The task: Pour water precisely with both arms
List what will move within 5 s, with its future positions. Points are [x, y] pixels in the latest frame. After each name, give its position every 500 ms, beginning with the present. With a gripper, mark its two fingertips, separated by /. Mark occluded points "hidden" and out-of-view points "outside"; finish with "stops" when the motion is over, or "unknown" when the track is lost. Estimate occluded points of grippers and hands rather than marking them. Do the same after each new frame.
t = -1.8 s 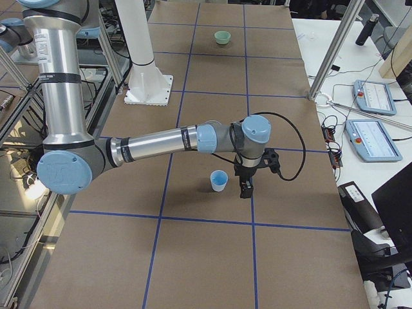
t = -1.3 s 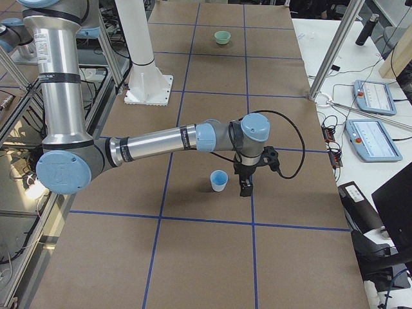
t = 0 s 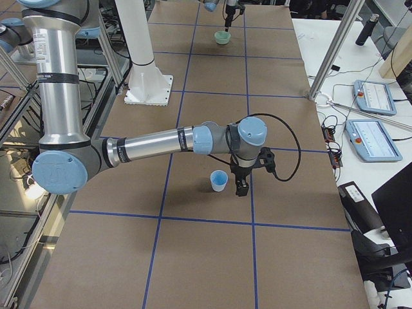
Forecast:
pale green bowl: [222, 37] [222, 37] [225, 39] [229, 42] [224, 63] [217, 84] [216, 90] stops
robot's left gripper: [230, 28]/[227, 32] [228, 32]/[225, 36] [226, 35]/[226, 36] [231, 39]/[231, 39] [224, 61]/[224, 61] [217, 84]/[217, 84] [217, 86]/[217, 86] [217, 84]/[217, 84] [217, 84]/[217, 84] [217, 84]/[217, 85] [220, 77]/[220, 82]

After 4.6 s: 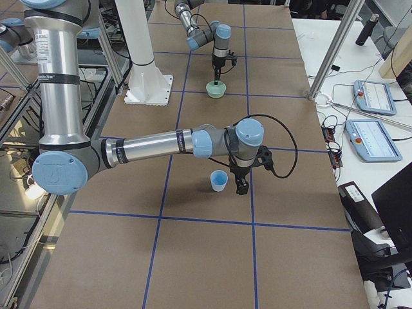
robot's left gripper: [217, 84]/[217, 85] [222, 74]/[222, 79] [225, 67]/[226, 73] [226, 67]/[227, 72] [226, 66]/[227, 72] [226, 66]/[227, 72] [230, 63]/[231, 68] [236, 58]/[237, 64] stops
robot's right gripper: [233, 172]/[239, 192] [235, 171]/[243, 190] [229, 168]/[240, 185] [220, 161]/[229, 178] [211, 170]/[220, 188] [203, 177]/[213, 193] [201, 181]/[213, 196] [202, 180]/[214, 194] [206, 180]/[218, 194] stops

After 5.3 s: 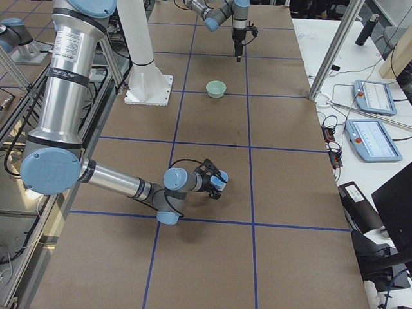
light blue cup: [219, 181] [219, 181] [219, 181] [219, 181] [219, 181] [219, 180] [220, 179] [223, 173] [231, 159] [231, 139] [230, 121]
robot's left gripper: [237, 57]/[239, 62] [237, 57]/[239, 62] [237, 57]/[239, 62] [237, 57]/[239, 62] [237, 57]/[239, 62] [237, 57]/[239, 62] [237, 57]/[239, 62] [238, 56]/[239, 61] [241, 53]/[243, 58] [242, 43]/[242, 49] [240, 32]/[239, 39]
robot's right gripper: [210, 178]/[220, 192] [210, 177]/[221, 191] [211, 176]/[222, 189] [212, 177]/[223, 190] [214, 177]/[224, 190] [214, 176]/[224, 190] [215, 176]/[224, 189] [218, 172]/[226, 182] [226, 159]/[234, 168] [232, 136]/[240, 145] [224, 121]/[232, 128]

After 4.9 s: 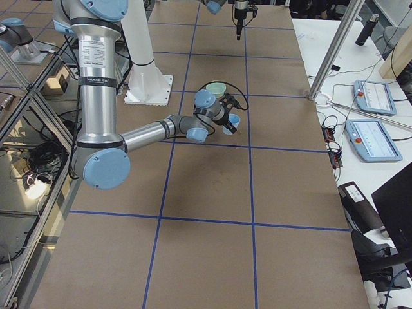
light blue cup: [231, 124] [225, 112] [219, 100] [214, 90] [214, 89] [215, 87] [215, 87] [215, 86] [215, 84] [214, 82] [215, 89]
robot's left gripper: [240, 34]/[239, 41] [242, 28]/[239, 35] [242, 26]/[239, 33] [243, 22]/[239, 29] [244, 21]/[240, 27] stops
robot's right gripper: [226, 123]/[234, 131] [218, 110]/[226, 117] [214, 97]/[221, 102] [212, 91]/[220, 94] [211, 90]/[219, 92] [211, 89]/[220, 90] [212, 90]/[222, 89] [213, 90]/[222, 88] [213, 89]/[222, 86] [212, 86]/[220, 84] [210, 85]/[218, 86]

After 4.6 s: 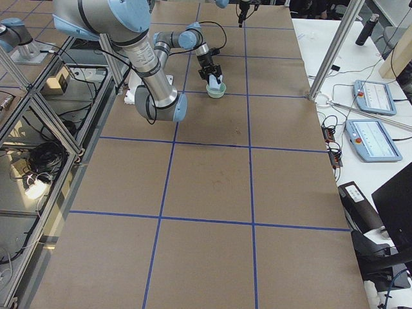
light blue cup: [214, 82] [216, 91] [218, 100] [220, 112] [225, 136] [228, 155] [228, 164] [229, 172] [230, 176] [230, 177] [228, 179]
robot's right gripper: [211, 86]/[219, 85] [210, 85]/[218, 87] [212, 93]/[217, 98] [218, 114]/[222, 121] [222, 137]/[226, 146] [225, 156]/[228, 167] [226, 167]/[229, 179] [227, 171]/[230, 184] [228, 172]/[230, 185] [228, 175]/[231, 187] [228, 176]/[231, 188]

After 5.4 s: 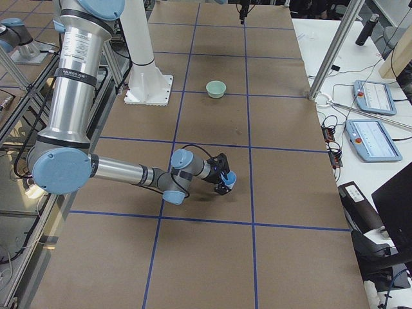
pale green bowl: [216, 89] [216, 89] [216, 89] [216, 89] [216, 89] [216, 89] [216, 89] [216, 89] [217, 85] [221, 76] [224, 68]
robot's left gripper: [246, 18]/[243, 25] [246, 18]/[242, 25] [246, 18]/[242, 24] [246, 18]/[243, 25] [240, 31]/[239, 38] [227, 56]/[227, 62] [222, 72]/[222, 80] [219, 78]/[219, 84] [218, 81]/[217, 85] [217, 84]/[217, 86] [222, 77]/[222, 77]
robot's right gripper: [226, 174]/[230, 190] [223, 175]/[227, 191] [214, 177]/[218, 194] [207, 179]/[212, 197] [213, 183]/[218, 202] [233, 185]/[240, 205] [243, 179]/[252, 198] [247, 172]/[257, 191] stops

